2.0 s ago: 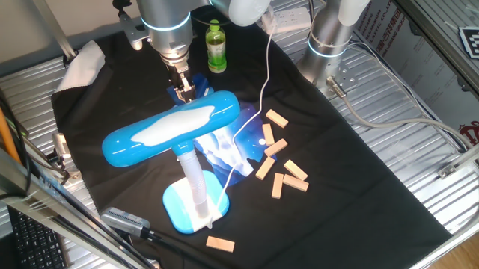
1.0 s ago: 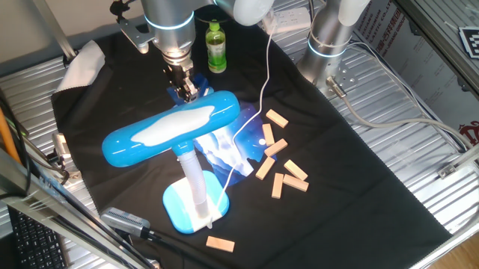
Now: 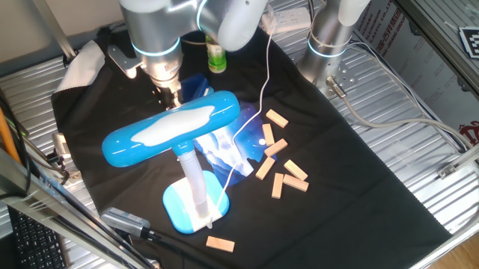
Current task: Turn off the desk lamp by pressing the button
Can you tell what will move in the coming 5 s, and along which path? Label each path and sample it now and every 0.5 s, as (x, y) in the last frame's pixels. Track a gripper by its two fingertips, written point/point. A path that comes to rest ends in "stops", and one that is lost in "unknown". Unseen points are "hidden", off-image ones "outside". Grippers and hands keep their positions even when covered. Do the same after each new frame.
gripper: (175, 120)/(175, 120) (171, 125)/(171, 125) (170, 129)/(170, 129) (169, 136)/(169, 136) (170, 142)/(170, 142) (171, 147)/(171, 147) (172, 152)/(172, 152) (174, 157)/(174, 157) (175, 159)/(175, 159) (176, 163)/(176, 163) (177, 166)/(177, 166)

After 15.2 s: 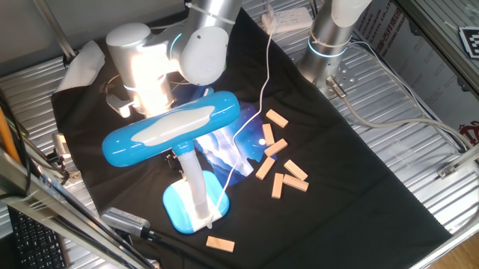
gripper: (186, 177)/(176, 169) (186, 177)/(176, 168) (186, 177)/(176, 169) (186, 177)/(176, 169) (185, 177)/(177, 170) (182, 175)/(180, 174) (181, 176)/(181, 176) (182, 178)/(182, 178) (183, 181)/(183, 181) stops

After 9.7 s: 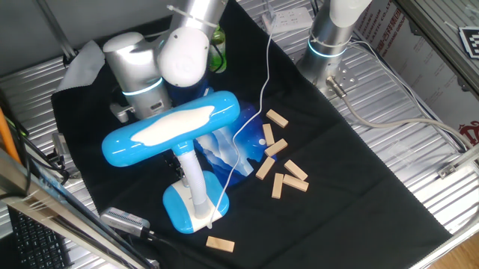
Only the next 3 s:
gripper: (188, 184)/(188, 184) (188, 186)/(188, 186) (187, 185)/(187, 185) (183, 179)/(183, 179) (167, 163)/(167, 163) (155, 139)/(155, 139) (156, 125)/(156, 125)

